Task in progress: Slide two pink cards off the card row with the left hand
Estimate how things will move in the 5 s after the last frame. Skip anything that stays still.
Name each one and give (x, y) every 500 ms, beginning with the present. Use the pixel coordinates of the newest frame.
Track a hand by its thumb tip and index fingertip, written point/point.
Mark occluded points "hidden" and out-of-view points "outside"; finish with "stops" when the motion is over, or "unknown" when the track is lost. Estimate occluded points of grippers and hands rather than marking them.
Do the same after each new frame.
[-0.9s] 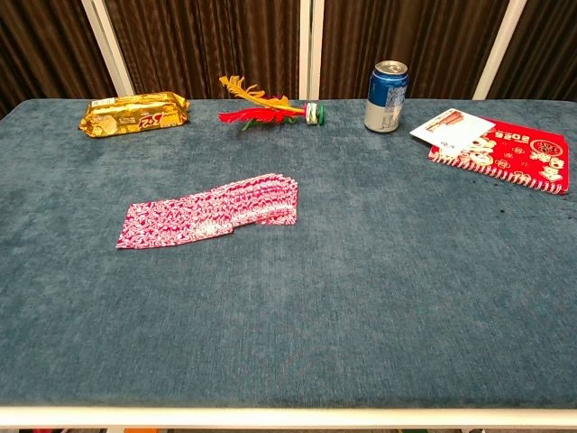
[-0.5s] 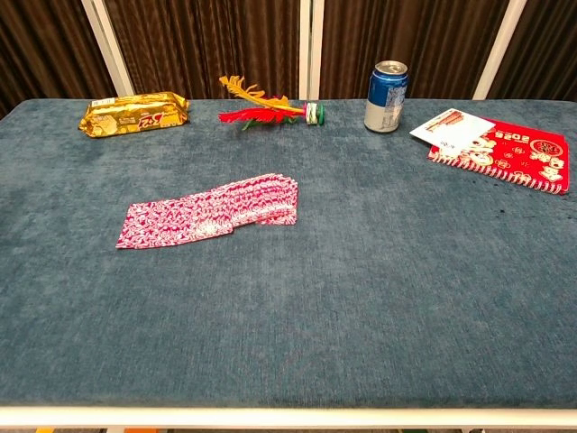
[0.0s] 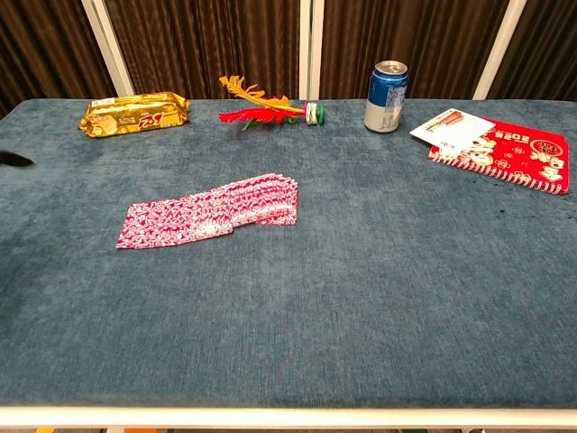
pink patterned playing card: (143, 225) (143, 225) (143, 225) (140, 222) (104, 203) (68, 189) stops
pink patterned playing card: (149, 224) (149, 224) (149, 224) (149, 224) (148, 220) (151, 222) (151, 222) (145, 223) (119, 229) (83, 239) (65, 244)
left robot hand: (0, 206)/(34, 163) (68, 249)/(118, 211) (99, 255)/(149, 219) (100, 253)/(149, 221) (68, 234)/(112, 204) (48, 217)/(88, 193) (98, 237)/(143, 211) (100, 235)/(144, 208) (74, 247)/(120, 220) (29, 258)/(79, 231) (3, 225)/(41, 191)

